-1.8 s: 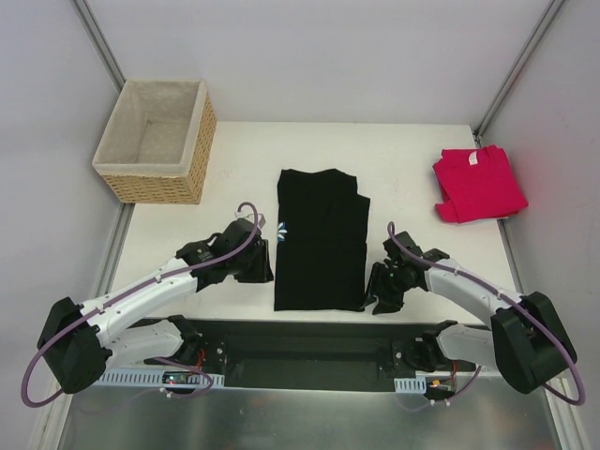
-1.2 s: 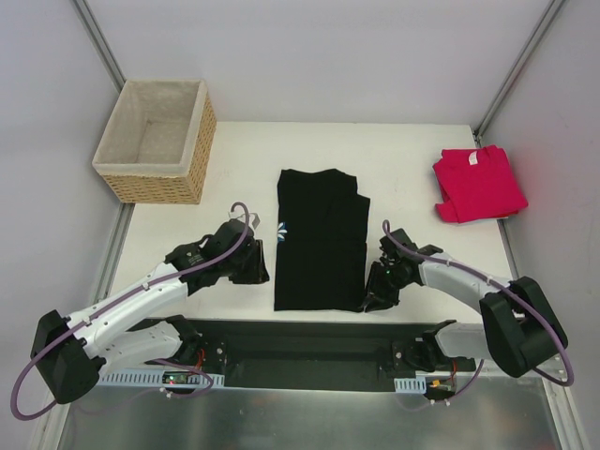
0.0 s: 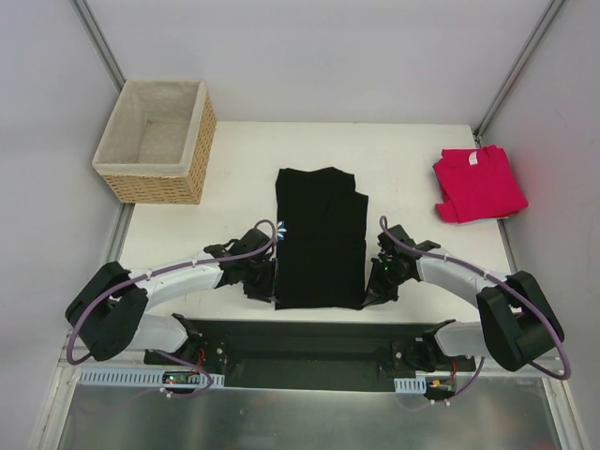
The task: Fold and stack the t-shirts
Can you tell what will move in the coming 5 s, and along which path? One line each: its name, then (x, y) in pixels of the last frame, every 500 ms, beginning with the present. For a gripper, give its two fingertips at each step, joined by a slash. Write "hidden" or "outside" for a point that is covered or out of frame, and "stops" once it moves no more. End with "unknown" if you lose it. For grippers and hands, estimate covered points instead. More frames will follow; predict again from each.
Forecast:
black t-shirt: (321, 239) (321, 239) (321, 246) (322, 257) (324, 267) (325, 259) (325, 253) (324, 246) (323, 233) (325, 225) (326, 224)
robot's left gripper: (272, 300)/(280, 299) (282, 302)/(283, 301) (279, 306)/(280, 306) (276, 316)/(277, 316) (277, 317)/(278, 317) (278, 298)/(279, 298) (281, 276)/(282, 276) (281, 252)/(282, 252) (283, 231)/(284, 232) (287, 221)/(288, 221) (285, 202)/(298, 202)
robot's right gripper: (361, 304)/(361, 304) (363, 303)/(363, 303) (364, 304)/(364, 304) (369, 318)/(369, 318) (376, 317)/(376, 317) (381, 301)/(381, 301) (382, 277)/(382, 277) (375, 256)/(375, 256) (372, 228)/(372, 228) (371, 221)/(371, 221) (364, 196)/(375, 199)

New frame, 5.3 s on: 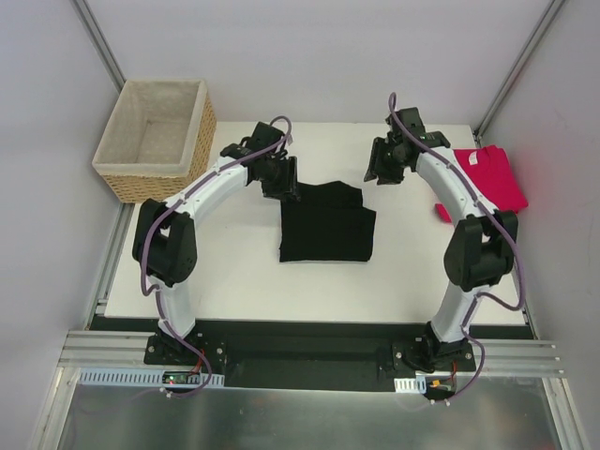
black t-shirt: (326, 224) (326, 224) (326, 224) (327, 225) (334, 238) (340, 249) stops
robot's left gripper: (288, 199)/(300, 198) (303, 225)/(304, 225) (303, 246)/(304, 246) (306, 249)/(307, 248) (293, 264)/(294, 264) (283, 269)/(284, 269) (289, 239)/(289, 239) (297, 238)/(298, 238) (285, 245)/(291, 246) (291, 255)/(295, 256) (311, 247)/(311, 247)
robot's right gripper: (367, 180)/(378, 183) (344, 224)/(344, 224) (331, 239)/(331, 239) (331, 246)/(331, 246) (335, 261)/(335, 261) (341, 266)/(341, 266) (358, 240)/(358, 240) (355, 239)/(355, 239) (349, 236)/(349, 236) (360, 216)/(361, 216) (361, 276)/(361, 276)

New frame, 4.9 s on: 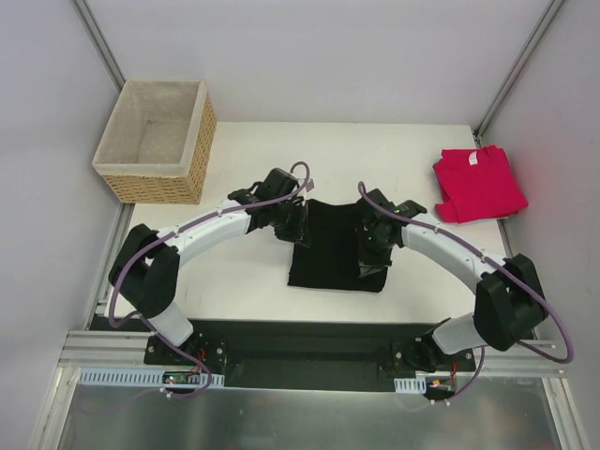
black t-shirt: (339, 247) (339, 247) (338, 247) (322, 240) (307, 234) (307, 234) (307, 234) (305, 235) (307, 240) stops
robot's left gripper: (309, 244)/(310, 244) (315, 251)/(315, 251) (306, 264)/(307, 265) (292, 280)/(293, 280) (292, 272)/(293, 272) (297, 239)/(298, 240) (296, 246)/(296, 246) (297, 266)/(297, 266) (313, 275)/(313, 275) (321, 258)/(322, 258) (311, 240)/(311, 240)
robot's right gripper: (361, 274)/(361, 274) (365, 272)/(365, 272) (369, 265)/(369, 265) (348, 223)/(348, 223) (348, 219)/(348, 219) (349, 240)/(349, 240) (336, 251)/(336, 251) (335, 240)/(335, 240) (339, 229)/(339, 229) (354, 253)/(354, 253) (344, 251)/(344, 251)

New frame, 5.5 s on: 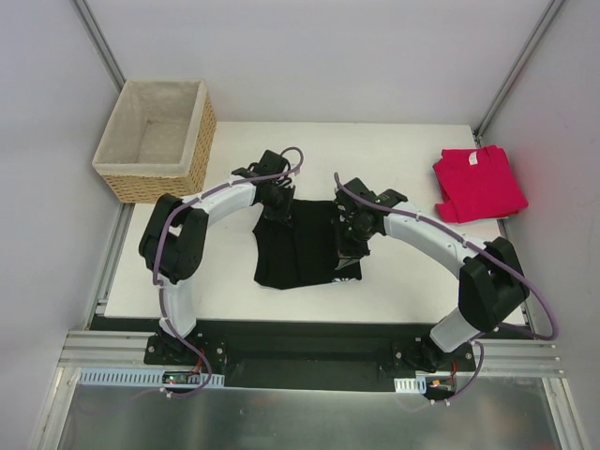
robot's left gripper: (291, 224)/(292, 224) (288, 221)/(289, 221) (286, 221)/(287, 221) (277, 239)/(278, 239) (271, 264)/(272, 264) (271, 260)/(271, 260) (273, 230)/(274, 230) (256, 234)/(256, 234) (260, 247)/(261, 247) (258, 261)/(259, 261) (263, 252)/(264, 252)
robot's right gripper: (337, 267)/(337, 267) (344, 275)/(344, 275) (339, 278)/(339, 278) (346, 271)/(346, 271) (359, 221)/(359, 221) (363, 231)/(363, 231) (338, 240)/(338, 240) (331, 271)/(331, 271) (333, 267)/(333, 267) (340, 250)/(340, 250) (342, 252)/(342, 252)

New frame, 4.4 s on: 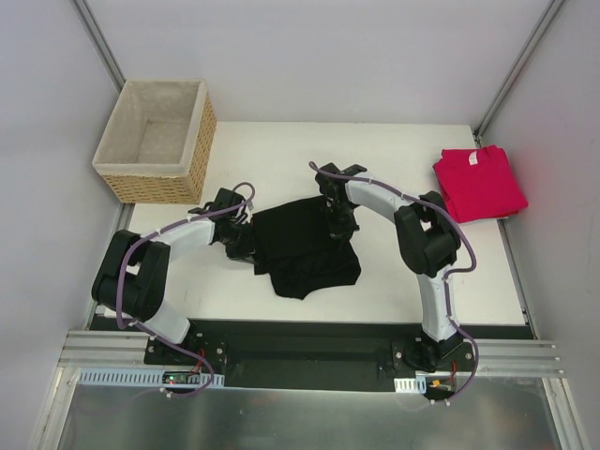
robot's left gripper: (258, 261)/(258, 261) (263, 252)/(264, 252) (262, 255)/(263, 255) (268, 251)/(269, 251) (274, 243)/(275, 243) (270, 251)/(271, 251) (266, 255)/(267, 255) (262, 242)/(268, 242) (254, 275)/(259, 274) (263, 271)/(267, 270) (270, 283)/(274, 282)
robot's right gripper: (340, 248)/(340, 248) (342, 252)/(342, 252) (344, 253)/(344, 253) (342, 261)/(342, 261) (335, 270)/(335, 270) (343, 272)/(343, 272) (349, 270)/(349, 270) (355, 264)/(365, 264) (359, 293)/(369, 294) (356, 287)/(365, 289) (353, 289)/(361, 290)

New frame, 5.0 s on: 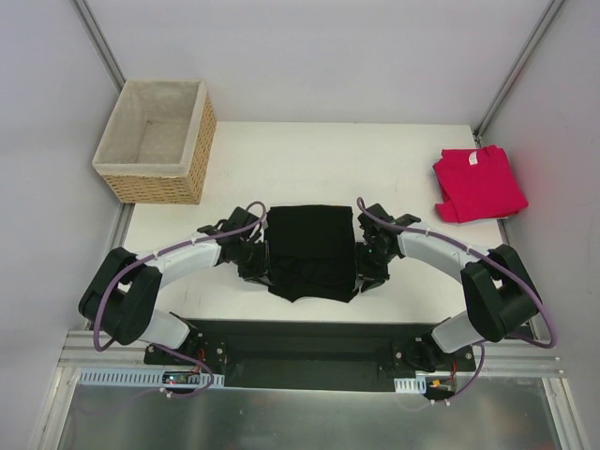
black t-shirt: (311, 252) (311, 252) (310, 252) (310, 252) (310, 252) (309, 252) (309, 254) (311, 256) (313, 255) (313, 246) (312, 233)
robot's left gripper: (270, 283)/(274, 282) (270, 286)/(276, 285) (265, 283)/(273, 282) (262, 291)/(269, 291) (264, 288)/(270, 288) (265, 287)/(270, 287) (269, 286)/(270, 286) (269, 294)/(270, 294) (273, 284)/(274, 284) (281, 261)/(282, 261) (272, 246)/(273, 246)
robot's right gripper: (354, 289)/(361, 290) (355, 289)/(359, 290) (356, 291)/(359, 291) (356, 291)/(358, 292) (355, 291)/(357, 291) (353, 290)/(354, 290) (354, 290)/(354, 290) (360, 301)/(360, 301) (357, 280)/(357, 280) (356, 250)/(356, 250) (358, 238)/(358, 238)

